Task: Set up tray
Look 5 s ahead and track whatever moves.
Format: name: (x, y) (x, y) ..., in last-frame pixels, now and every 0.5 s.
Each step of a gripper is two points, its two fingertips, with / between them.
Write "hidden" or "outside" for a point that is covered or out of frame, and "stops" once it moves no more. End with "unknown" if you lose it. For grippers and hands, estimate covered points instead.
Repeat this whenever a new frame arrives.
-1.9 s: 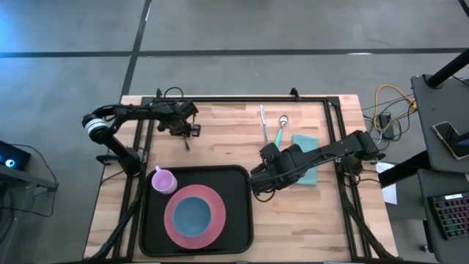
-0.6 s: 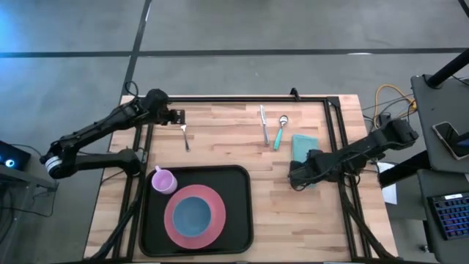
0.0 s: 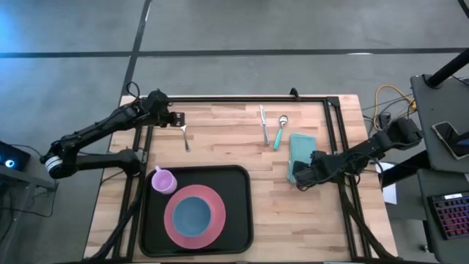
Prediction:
teal cloth napkin: (302, 159) (296, 157) (276, 166) (255, 175) (245, 186) (235, 198) (230, 213) (235, 214) stops
robot's left gripper: (176, 119)/(179, 119) (176, 119)/(179, 119) (177, 123)/(180, 123) (171, 127)/(174, 127) (160, 139)/(164, 139) stops
robot's right gripper: (305, 172)/(315, 174) (301, 171)/(301, 171) (277, 175)/(278, 175) (253, 177)/(253, 177) (235, 214)/(236, 214) (220, 202)/(220, 202) (236, 226)/(236, 226) (245, 226)/(245, 226) (250, 224)/(251, 224) (239, 227)/(239, 227) (240, 228)/(247, 228)

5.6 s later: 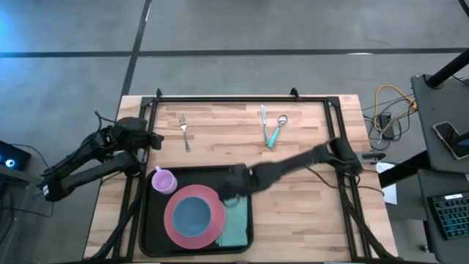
silver fork: (185, 133) (185, 133) (185, 133) (185, 133) (185, 133) (184, 133) (182, 134) (194, 140) (211, 156) (230, 201) (234, 214)
robot's left gripper: (162, 138)/(165, 139) (175, 139)/(178, 139) (180, 135)/(187, 133) (181, 133)/(189, 132) (181, 131)/(186, 131) (183, 130)/(184, 130) (183, 134)/(184, 134) (189, 130)/(189, 130) (214, 148)/(214, 148) (235, 190)/(235, 190) (236, 208)/(237, 208)
robot's right gripper: (230, 193)/(238, 192) (236, 155)/(245, 153) (246, 129)/(253, 124) (251, 121)/(257, 116) (251, 121)/(257, 115) (253, 123)/(259, 117) (258, 130)/(264, 124) (256, 121)/(263, 115) (282, 139)/(289, 135) (287, 161)/(294, 157) (288, 168)/(294, 162)

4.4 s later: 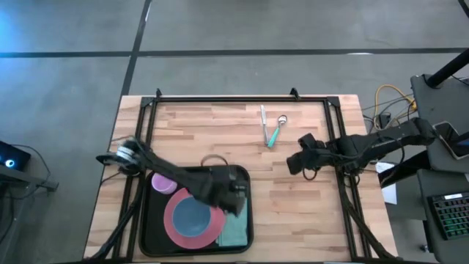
silver fork: (228, 196) (235, 214) (232, 214) stops
robot's left gripper: (232, 182)/(232, 182) (237, 206)/(237, 206) (229, 210)/(229, 210) (229, 207)/(229, 207) (226, 209)/(230, 209) (236, 192)/(240, 192) (225, 166)/(229, 168) (193, 145)/(196, 146) (189, 147)/(191, 147) (190, 141)/(192, 141) (190, 141)/(192, 141)
robot's right gripper: (287, 159)/(294, 155) (288, 168)/(294, 162) (289, 169)/(293, 162) (290, 169)/(295, 163) (290, 169)/(295, 163) (281, 155)/(287, 149) (263, 135)/(269, 132) (257, 130)/(265, 127) (260, 126)/(267, 124) (263, 128)/(270, 127) (265, 130)/(268, 129)

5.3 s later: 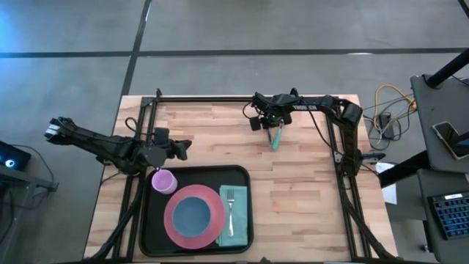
silver knife: (267, 125) (266, 123) (254, 145) (245, 166) (239, 193) (235, 210) stops
robot's left gripper: (190, 141)/(192, 142) (190, 142)/(192, 142) (190, 142)/(192, 142) (192, 146)/(194, 147) (194, 158)/(196, 159) stops
robot's right gripper: (266, 130)/(267, 129) (264, 128)/(264, 128) (254, 148)/(254, 148) (246, 172)/(247, 172) (236, 200)/(237, 200) (230, 219)/(231, 219) (238, 219)/(239, 219) (238, 218)/(239, 218) (234, 214)/(235, 214) (233, 214)/(238, 214) (249, 192)/(256, 193)

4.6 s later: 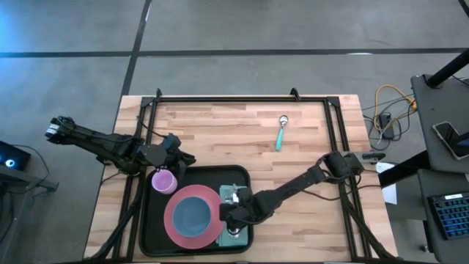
spoon with teal handle: (281, 133) (281, 133) (281, 133) (281, 133) (281, 133) (280, 133) (271, 133) (250, 133) (233, 135) (231, 144) (230, 143)
robot's left gripper: (195, 158)/(196, 160) (195, 158)/(197, 160) (195, 156)/(197, 159) (195, 155)/(196, 157) (195, 145)/(197, 147) (195, 145)/(197, 147) (195, 145)/(197, 147) (196, 142)/(198, 144) (215, 143)/(218, 145) (226, 144)/(228, 148) (235, 144)/(236, 148)
robot's right gripper: (232, 214)/(238, 214) (256, 184)/(263, 184) (276, 146)/(280, 145) (283, 133)/(287, 134) (277, 136)/(286, 137) (275, 138)/(282, 140) (277, 141)/(279, 142) (248, 140)/(250, 140) (231, 145)/(233, 145) (230, 152)/(231, 151) (229, 155)/(230, 155)

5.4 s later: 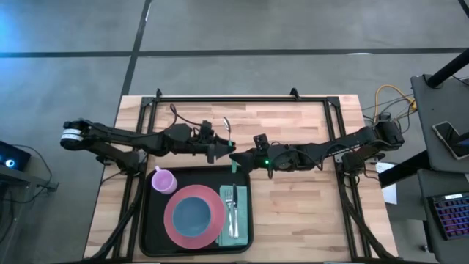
robot's left gripper: (235, 143)/(236, 148) (233, 145)/(233, 147) (229, 146)/(230, 147) (229, 145)/(229, 146) (228, 146)/(228, 150) (230, 144)/(230, 148) (233, 143)/(233, 147) (234, 146)/(234, 149) (234, 145)/(234, 146) (232, 141)/(232, 141) (238, 137)/(238, 137)
robot's right gripper: (230, 155)/(231, 155) (230, 157)/(231, 156) (230, 156)/(231, 156) (230, 156)/(231, 156) (230, 157)/(231, 156) (230, 156)/(231, 156) (230, 158)/(231, 158) (230, 159)/(232, 158) (233, 161)/(235, 160) (236, 165)/(241, 163) (240, 159)/(245, 157)

